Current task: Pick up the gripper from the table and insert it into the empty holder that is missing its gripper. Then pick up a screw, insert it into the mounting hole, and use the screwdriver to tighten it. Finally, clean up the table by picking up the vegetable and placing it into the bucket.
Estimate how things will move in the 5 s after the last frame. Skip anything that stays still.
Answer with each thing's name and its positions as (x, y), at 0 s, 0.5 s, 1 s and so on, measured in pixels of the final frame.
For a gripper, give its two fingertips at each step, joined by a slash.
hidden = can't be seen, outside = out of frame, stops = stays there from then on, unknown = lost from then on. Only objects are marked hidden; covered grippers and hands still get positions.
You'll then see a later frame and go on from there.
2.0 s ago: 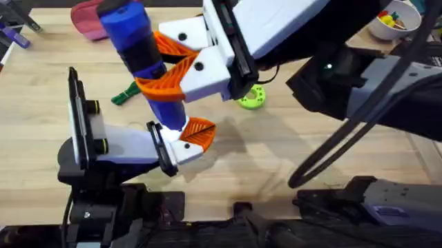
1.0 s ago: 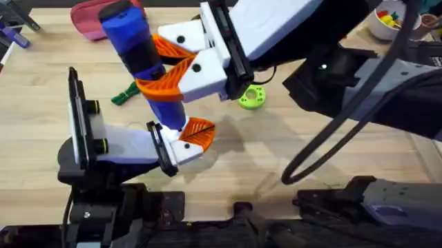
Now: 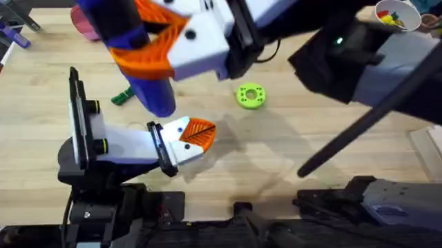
blue electric screwdriver: (130, 43) (200, 33) (274, 34) (298, 58) (289, 77) stops
left gripper: (215, 124)/(215, 127) (215, 125)/(216, 127) (215, 125)/(216, 127) (215, 125)/(216, 127) (215, 125)/(216, 127) (215, 125)/(216, 127) (214, 122)/(218, 130) (207, 108)/(225, 146) (204, 105)/(224, 140) (191, 94)/(218, 123) (160, 59)/(200, 83)
right gripper: (109, 50)/(110, 11) (178, 9)/(185, 2) (255, 25)/(267, 16) (282, 65)/(286, 49) (281, 82)/(284, 65) (279, 70)/(284, 44) (278, 61)/(285, 28) outside (332, 10)/(342, 0) (298, 52)/(331, 62) (309, 62)/(359, 78)

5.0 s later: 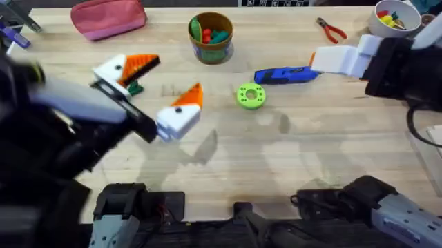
left gripper: (160, 59)/(200, 83) (111, 50)/(162, 72) (105, 57)/(150, 79) (99, 65)/(138, 87) (97, 76)/(128, 97) (104, 83)/(130, 103) (114, 85)/(139, 106) (118, 86)/(143, 107) (119, 86)/(144, 107) (119, 86)/(144, 107) (121, 89)/(135, 101)
right gripper: (309, 62)/(359, 78) (309, 62)/(359, 78) (305, 62)/(350, 75) (300, 63)/(342, 72) (298, 63)/(338, 70) stops

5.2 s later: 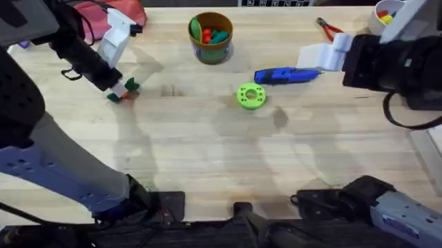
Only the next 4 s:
green toy vegetable bundle: (123, 90) (136, 58) (150, 26) (179, 2) (208, 8) (210, 25) (210, 29) stops
left gripper: (122, 91)/(128, 96) (136, 59)/(142, 65) (150, 27)/(156, 33) outside (210, 12)/(216, 19) (199, 15)/(221, 31) (189, 14)/(216, 33) (180, 12)/(210, 33) (171, 10)/(203, 32)

